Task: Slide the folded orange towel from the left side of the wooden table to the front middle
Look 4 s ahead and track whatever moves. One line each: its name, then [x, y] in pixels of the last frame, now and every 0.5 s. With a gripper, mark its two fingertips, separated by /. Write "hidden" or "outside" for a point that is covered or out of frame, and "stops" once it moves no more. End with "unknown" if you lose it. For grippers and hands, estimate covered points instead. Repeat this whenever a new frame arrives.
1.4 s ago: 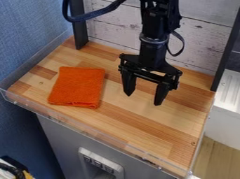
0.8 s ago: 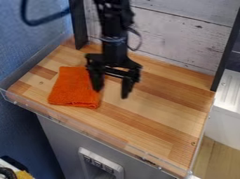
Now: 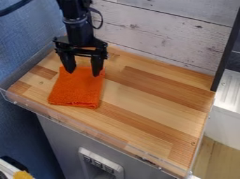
folded orange towel: [78, 87] [78, 87] [78, 87] [78, 87] [78, 87] [95, 96] [110, 105] [120, 111] [122, 111]
black robot gripper: [71, 72]/[96, 76] [74, 74]/[89, 76] [78, 75]/[82, 75] [77, 84]/[80, 85] [77, 87]/[81, 88] [94, 96]/[98, 96] [110, 104]/[114, 105] [121, 108]/[125, 109] [118, 92]/[135, 98]

